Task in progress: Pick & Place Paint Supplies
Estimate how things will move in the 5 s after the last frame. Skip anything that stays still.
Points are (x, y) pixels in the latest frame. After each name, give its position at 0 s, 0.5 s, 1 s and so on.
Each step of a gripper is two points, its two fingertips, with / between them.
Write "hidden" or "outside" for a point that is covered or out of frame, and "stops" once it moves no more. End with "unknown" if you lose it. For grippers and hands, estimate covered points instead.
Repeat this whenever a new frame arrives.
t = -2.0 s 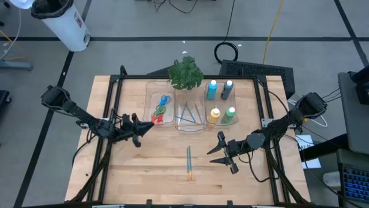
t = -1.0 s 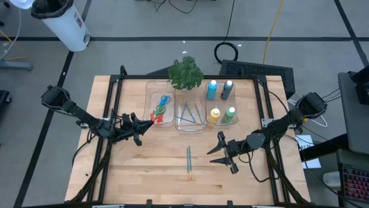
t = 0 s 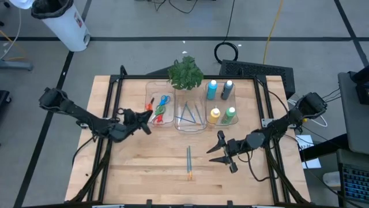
orange-handled scissors: (150, 105) (156, 103) (164, 109) (167, 112) stops
robot's left gripper: (153, 111)/(153, 111) (158, 107)/(158, 107) (159, 109)/(160, 109) (161, 107)/(166, 110) (162, 111)/(166, 116) stops
robot's right gripper: (209, 160)/(207, 153) (209, 159)/(206, 152) (209, 159)/(206, 153) (209, 159)/(206, 153) (207, 164)/(205, 157) (197, 184)/(193, 178) (192, 175)/(189, 170) (199, 173)/(197, 168) (200, 164)/(199, 159) (202, 164)/(202, 159) (206, 158)/(206, 157)

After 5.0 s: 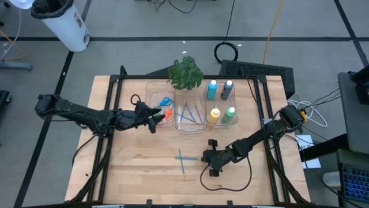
blue paintbrush: (191, 158) (191, 157) (192, 157) (192, 157) (192, 157) (194, 156) (199, 148) (206, 136) stops
robot's left gripper: (161, 110)/(166, 115) (161, 110)/(166, 115) (161, 110)/(166, 115) (162, 110)/(166, 115) (161, 109)/(165, 114) (161, 109)/(165, 114) (161, 108)/(165, 114) (177, 120)/(177, 130) (201, 130)/(201, 140) (207, 130)/(208, 140) (208, 136)/(208, 136)
robot's right gripper: (206, 158)/(206, 157) (204, 157)/(204, 157) (204, 157)/(204, 157) (207, 157)/(207, 153) (199, 161)/(199, 155) (203, 155)/(203, 154) (200, 154)/(200, 154) (207, 136)/(207, 136) (211, 136)/(211, 136) stops

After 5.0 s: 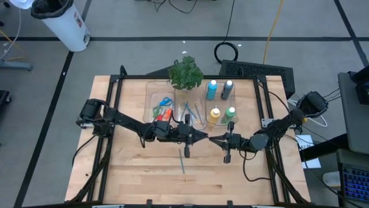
blue paintbrush: (206, 135) (201, 125) (195, 120) (191, 117) stops
robot's left gripper: (208, 136)/(208, 136) (200, 123)/(200, 123) (192, 108)/(192, 109) (192, 115)/(192, 115) (190, 118)/(191, 118) (188, 114)/(191, 118) (188, 112)/(192, 119) (198, 132)/(197, 140) (188, 164)/(183, 174) (187, 161)/(184, 170) (186, 158)/(186, 161)
robot's right gripper: (210, 138)/(210, 138) (211, 139)/(212, 132) (219, 140)/(219, 130) stops

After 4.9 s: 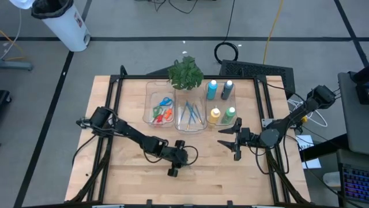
blue paintbrush: (184, 161) (184, 157) (184, 151) (187, 147) (188, 144) stops
robot's left gripper: (186, 158)/(185, 163) (187, 157)/(187, 157) (189, 152)/(189, 152) (191, 144)/(191, 144) (191, 143)/(191, 143) (190, 143)/(190, 143) (190, 143)/(190, 143) (190, 143)/(190, 143) (190, 143)/(190, 143) (190, 143)/(190, 143) (184, 132)/(185, 139)
robot's right gripper: (218, 140)/(218, 132) (218, 140)/(218, 132) (217, 140)/(218, 132) (210, 146)/(210, 138) (204, 148)/(204, 140) (203, 147)/(203, 139) (203, 145)/(203, 141) stops

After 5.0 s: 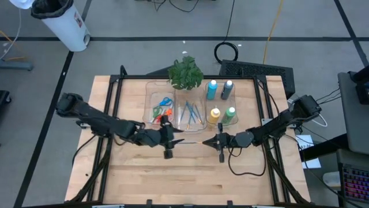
blue paintbrush: (189, 143) (189, 133) (192, 111) (194, 101) (193, 107) (196, 107) (198, 106) (195, 106) (183, 114) stops
robot's left gripper: (184, 132)/(185, 139) (175, 135)/(176, 144) (165, 123)/(167, 132) (154, 115)/(155, 123) (149, 109)/(152, 115) (147, 109)/(149, 116) (146, 114)/(147, 121) stops
robot's right gripper: (203, 142)/(203, 142) (202, 135)/(202, 135) (201, 109)/(201, 109) (204, 100)/(204, 100) (205, 107)/(205, 107) (207, 108)/(207, 108) (209, 107)/(209, 107) (208, 105)/(208, 105) (197, 109)/(198, 106) (214, 122)/(214, 113) (233, 126)/(232, 116)

